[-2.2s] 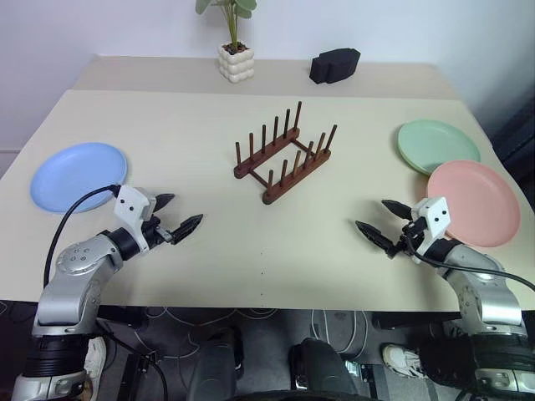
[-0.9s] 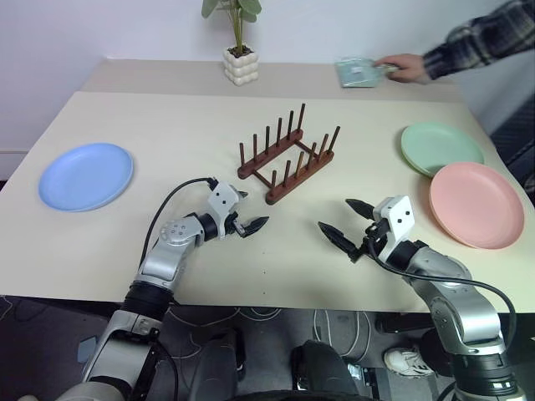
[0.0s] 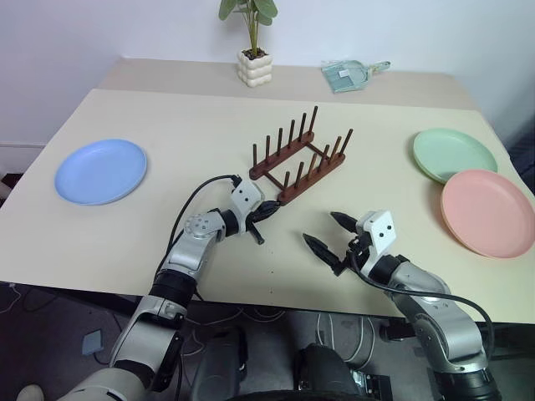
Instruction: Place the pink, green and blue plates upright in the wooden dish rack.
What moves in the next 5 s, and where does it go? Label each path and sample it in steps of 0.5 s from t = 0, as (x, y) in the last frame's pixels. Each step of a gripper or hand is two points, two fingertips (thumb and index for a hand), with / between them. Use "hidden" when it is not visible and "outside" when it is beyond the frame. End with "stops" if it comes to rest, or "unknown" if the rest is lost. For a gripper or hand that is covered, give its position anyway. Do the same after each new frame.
wooden dish rack: (299, 161) (294, 162) (299, 163) (309, 172) (320, 193) (317, 197) (314, 201) (314, 198) (311, 192) stops
pink plate: (489, 213) (483, 209) (483, 210) (482, 209) (481, 208) (477, 206) (473, 203) (473, 203) (469, 202) (471, 203) (475, 204)
green plate: (455, 157) (448, 154) (449, 155) (448, 155) (447, 154) (443, 152) (439, 150) (438, 151) (434, 151) (436, 151) (440, 150)
blue plate: (100, 172) (95, 175) (97, 175) (95, 176) (91, 177) (88, 178) stops
small teal dustpan: (351, 76) (343, 76) (344, 77) (343, 76) (341, 74) (337, 73) (334, 72) (334, 75) (330, 77) (332, 76) (334, 74)
plant in white pot: (253, 50) (247, 50) (248, 51) (247, 50) (244, 49) (240, 49) stops
left gripper: (278, 202)/(280, 206) (272, 197)/(285, 211) (276, 195)/(293, 211) (282, 203)/(288, 212) (278, 216)/(282, 229) (262, 225)/(265, 236) (246, 235)/(247, 243) (270, 238)/(271, 242) (276, 223)/(277, 227) (273, 224)/(274, 227) (280, 236)/(281, 239)
right gripper: (330, 212)/(303, 233) (331, 209)/(303, 231) (331, 210)/(304, 232) (341, 221)/(314, 243) (362, 243)/(335, 266) (361, 247)/(343, 262) (360, 251)/(350, 259) (354, 233)/(348, 238) (349, 220)/(344, 225) (365, 220)/(358, 227) (418, 219)/(403, 228)

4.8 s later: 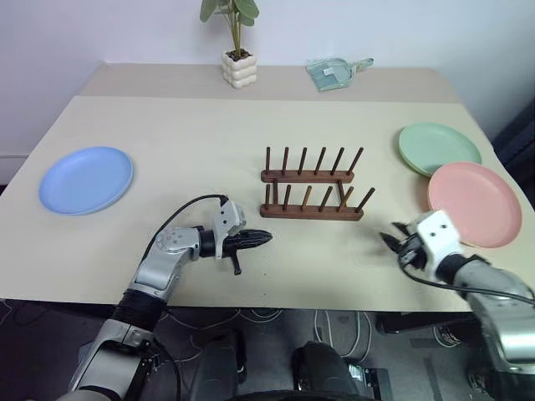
pink plate: (475, 205) (476, 205) (482, 189) (477, 107) (431, 117) (384, 128) (369, 160) stops
green plate: (440, 150) (440, 150) (439, 150) (438, 149) (440, 149) (442, 149) (441, 149) (441, 149) (442, 147) (455, 147) (470, 146)
left gripper: (272, 234)/(273, 237) (289, 237)/(289, 240) (289, 236)/(289, 239) (290, 234)/(290, 238) (289, 232)/(289, 235) (287, 229)/(287, 232) (286, 224)/(286, 227) stops
right gripper: (392, 222)/(380, 233) (445, 216)/(430, 224) (451, 198)/(444, 206) (441, 137)/(431, 142) (413, 140)/(402, 144) (384, 142)/(373, 146) (396, 142)/(359, 150) (468, 134)/(456, 129) (447, 161)/(441, 170) (454, 166)/(439, 177) (465, 171)/(439, 186)

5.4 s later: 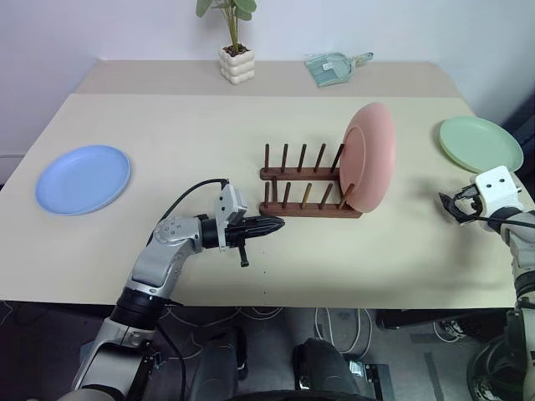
green plate: (481, 145) (481, 145) (481, 145) (481, 145) (481, 145) (481, 145) (481, 145) (479, 151) (480, 159) (481, 167) (501, 95)
green screwdriver bit case: hidden hidden hidden hidden hidden hidden (520, 25) (503, 25) (489, 27) (475, 29) (412, 31)
right gripper: (474, 175)/(439, 193) (483, 166)/(441, 184) (487, 174)/(444, 192) (483, 174)/(446, 188) (483, 174)/(446, 189) (483, 175)/(446, 190) (483, 174)/(445, 188) (477, 177)/(445, 190) (466, 184)/(446, 193) (456, 190)/(447, 195) (488, 142)/(473, 148)
hand on the right: outside outside outside outside outside outside outside outside outside (511, 16)/(516, 28) (445, 13)/(450, 25)
hand on the left: outside outside outside outside outside outside (508, 160)/(515, 171) outside outside outside (227, 48)/(225, 69)

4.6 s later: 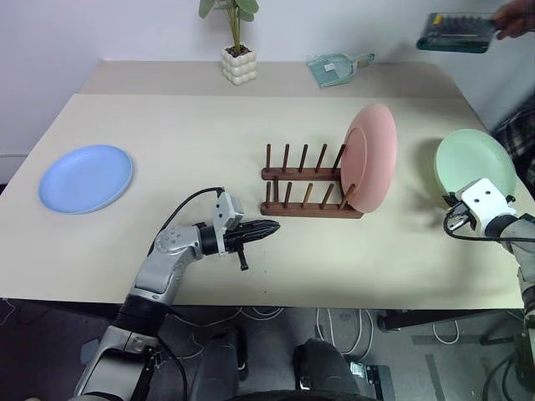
pink plate: (368, 158) (368, 158) (368, 158) (368, 158) (368, 158) (371, 158) (376, 158) (385, 160) (388, 160) stops
green plate: (476, 169) (508, 77) (427, 28) (349, 63) (331, 109) (333, 120) (330, 132) (324, 156) stops
green screwdriver bit case: (456, 33) (401, 30) (276, 58) (227, 68) stops
left gripper: (279, 223)/(279, 226) (283, 221)/(283, 224) (282, 221)/(282, 224) (261, 220)/(262, 223) (257, 216)/(259, 219) (257, 216)/(259, 219) (259, 215)/(261, 217) (262, 211)/(263, 215) (246, 193)/(251, 200) (77, 146)/(109, 140) (63, 187)/(70, 195)
right gripper: (452, 192)/(444, 197) (498, 130)/(481, 136) (476, 33)/(444, 33) (374, 70)/(357, 69) (349, 115)/(334, 114) (349, 124)/(334, 124) (347, 134)/(333, 134) (353, 116)/(336, 117) (336, 80)/(309, 104) (295, 104)/(270, 149) (282, 112)/(260, 157)
hand on the right: (492, 18)/(497, 28) (434, 12)/(439, 24) (303, 42)/(297, 41) (254, 56)/(247, 52) (487, 78)/(473, 68) outside outside outside outside outside outside

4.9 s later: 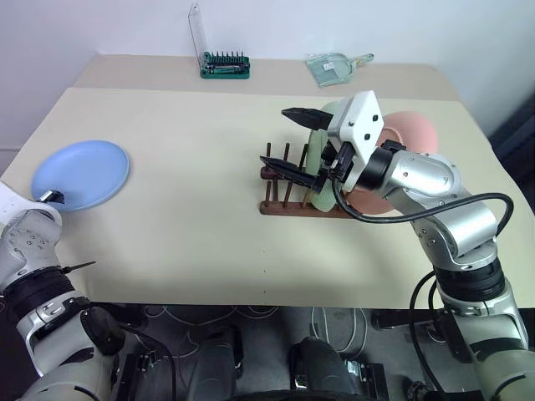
blue plate: (80, 175) (121, 149) (172, 112) (222, 100) (235, 115) (230, 113) (221, 98) (233, 87) (259, 101) (276, 112) (280, 110)
left gripper: (57, 193)/(64, 200) (88, 165)/(94, 174) (128, 116)/(131, 125) (175, 89)/(176, 99) (186, 104)/(187, 112) (176, 67)/(178, 79) (115, 110)/(139, 107) (132, 148)/(165, 151) (166, 162)/(197, 172) (188, 169)/(218, 186) (191, 170)/(220, 187)
right gripper: (281, 111)/(259, 156) (285, 114)/(263, 159) (268, 120)/(254, 166) (227, 145)/(229, 185) (229, 150)/(233, 175) (227, 156)/(232, 166) (218, 138)/(215, 147) (232, 117)/(219, 124) (259, 112)/(246, 116) (277, 109)/(263, 111) (281, 102)/(268, 104)

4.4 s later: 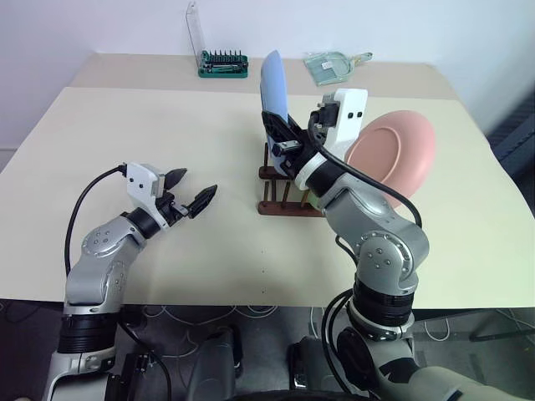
pink plate: (390, 161) (392, 163) (394, 164) (396, 165) (397, 166) (398, 166) (398, 166) stops
blue plate: (275, 112) (280, 110) (284, 109) (288, 102) (294, 104) (299, 107) (301, 112) (290, 133) (285, 147) (288, 147) (290, 148)
left gripper: (187, 169)/(217, 185) (190, 170)/(220, 187) (193, 171)/(222, 188) (196, 172)/(224, 190) (200, 172)/(228, 190) (204, 173)/(232, 190) (207, 172)/(235, 190) (210, 169)/(237, 188) (213, 168)/(239, 188) (215, 174)/(241, 195) (227, 192)/(247, 218)
right gripper: (276, 110)/(262, 113) (280, 103)/(267, 105) (285, 97)/(272, 98) (289, 84)/(276, 84) (298, 78)/(285, 81) (307, 73)/(293, 77) (315, 69)/(299, 72) (321, 78)/(295, 75) (327, 82)/(292, 69) (383, 49)/(338, 49) (436, 18)/(385, 38)

